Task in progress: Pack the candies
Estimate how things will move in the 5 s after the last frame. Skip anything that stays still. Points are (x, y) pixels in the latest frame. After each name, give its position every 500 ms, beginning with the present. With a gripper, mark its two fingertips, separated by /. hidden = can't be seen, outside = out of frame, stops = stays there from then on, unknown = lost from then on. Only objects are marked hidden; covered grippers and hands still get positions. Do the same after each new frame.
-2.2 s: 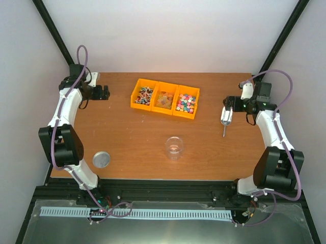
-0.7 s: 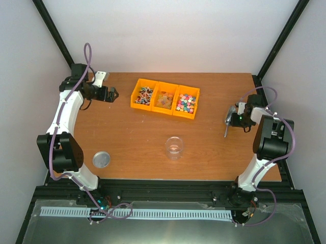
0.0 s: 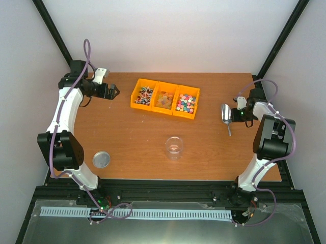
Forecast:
metal scoop: (227, 117) (207, 110) (186, 116) (175, 118) (173, 117) (174, 115) (175, 112) (175, 112) (181, 110) (187, 109) (189, 109)
robot's left gripper: (104, 89)/(120, 92) (134, 89)/(144, 94) (159, 103)/(165, 107) (164, 109)/(168, 112) (165, 113)/(165, 113) (165, 109)/(166, 109) (166, 109)/(166, 109) (166, 109)/(167, 109) (139, 83)/(150, 88) (129, 81)/(140, 87) (123, 103)/(131, 107)
robot's right gripper: (231, 118)/(231, 118) (210, 109)/(210, 109) (186, 116)/(186, 116) (177, 114)/(177, 113) (178, 119)/(185, 104) (182, 124)/(187, 112) (184, 120)/(186, 113) (185, 117)/(185, 115) (192, 114)/(193, 113) (195, 115)/(196, 114) (198, 115)/(198, 115)

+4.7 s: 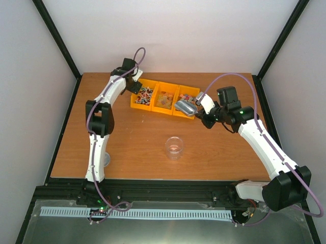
yellow three-compartment candy bin: (165, 99) (161, 103) (161, 109) (160, 115) (161, 119) (164, 122) stops
robot's left gripper: (127, 85)/(137, 90) (122, 108)/(130, 112) (127, 132)/(138, 137) (135, 104)/(144, 110) (137, 113)/(142, 117) (135, 124)/(139, 127) (136, 122)/(141, 125) (138, 123)/(142, 126) (139, 122)/(143, 125) (140, 122)/(144, 125) (140, 119)/(144, 122)
robot's right gripper: (197, 115)/(197, 114) (198, 116)/(198, 115) (200, 119)/(200, 119) (199, 119)/(200, 119) (198, 120)/(198, 119) (199, 111)/(199, 110) (197, 115)/(197, 114) (198, 114)/(199, 113) (195, 112)/(195, 111) (190, 115)/(191, 114) (185, 115)/(186, 114)

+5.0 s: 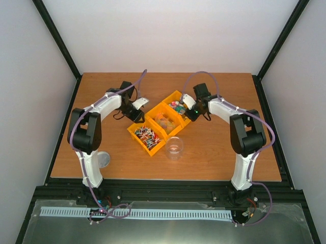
metal scoop: (183, 110) (185, 112) (191, 111) (195, 110) (194, 117) (192, 127) (190, 137) (189, 140) (190, 139) (191, 138) (192, 130)
robot's left gripper: (139, 119)/(143, 122) (135, 114)/(142, 118) (134, 113)/(142, 118) (133, 109)/(145, 116) (125, 98)/(139, 105) (125, 98)/(139, 105) (126, 99)/(140, 107) (127, 101)/(140, 108) stops
robot's right gripper: (186, 115)/(187, 115) (191, 118)/(192, 117) (198, 118)/(199, 117) (201, 116)/(201, 115) (202, 120)/(202, 119) (204, 133)/(204, 132) (201, 142)/(201, 140) (201, 141)/(201, 139) (202, 140)/(202, 139) (203, 139)/(203, 138) (203, 137)/(203, 135)

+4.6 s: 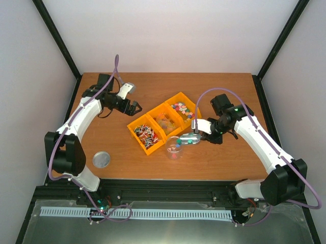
metal scoop: (191, 138) (192, 127) (194, 116) (194, 113) (192, 113) (188, 110) (184, 110) (187, 109) (190, 109) stops
robot's left gripper: (128, 103)/(141, 109) (128, 103)/(141, 109) (128, 103)/(141, 109) (128, 106)/(140, 112) (127, 107)/(140, 112) (128, 108)/(141, 113) (129, 107)/(141, 112) (128, 107)/(141, 112) (128, 107)/(140, 112) (128, 106)/(140, 111) (143, 112)/(151, 118)
robot's right gripper: (203, 139)/(203, 138) (203, 137)/(203, 135) (201, 117)/(201, 116) (202, 114)/(202, 113) (198, 113)/(199, 112) (194, 113)/(194, 112) (189, 115)/(189, 114) (189, 114)/(189, 114) (193, 115)/(194, 115) (198, 114)/(199, 113) (204, 114)/(205, 114)

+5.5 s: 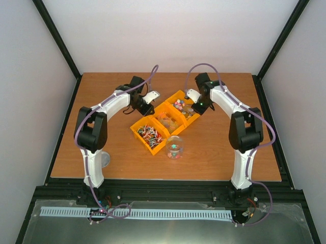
metal scoop: (190, 110) (187, 108) (184, 108) (184, 111) (187, 112) (192, 111) (194, 110) (193, 118) (192, 129) (189, 138) (188, 140)
yellow three-compartment candy bin: (166, 121) (167, 121) (166, 122) (165, 123) (165, 123) (165, 123) (165, 122) (163, 120) (162, 118) stops
robot's left gripper: (152, 112)/(154, 114) (153, 112)/(154, 113) (153, 111)/(154, 113) (152, 112)/(153, 113) (152, 111)/(153, 112) (152, 110)/(153, 112) (151, 109)/(152, 111) (148, 108)/(149, 109) stops
robot's right gripper: (197, 112)/(197, 111) (192, 111)/(193, 110) (187, 112)/(187, 111) (187, 116)/(187, 116) (193, 115)/(194, 115) (197, 118)/(198, 117) (200, 116)/(200, 115) (201, 119)/(202, 118) (203, 132)/(204, 131) (200, 140)/(200, 139) (199, 141)/(199, 140)

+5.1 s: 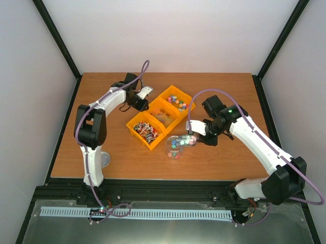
metal scoop: (188, 140) (184, 131) (180, 120) (175, 109) (175, 115) (175, 119) (172, 118) (170, 117) (167, 116) (165, 118) (166, 120)
robot's right gripper: (199, 141)/(199, 140) (200, 141)/(200, 139) (196, 129)/(197, 128) (183, 111)/(183, 110) (183, 116)/(183, 115) (180, 118)/(181, 117) (177, 118)/(177, 117) (178, 119)/(178, 119) (177, 119)/(177, 118) (170, 122)/(170, 121) (171, 125)/(172, 124)

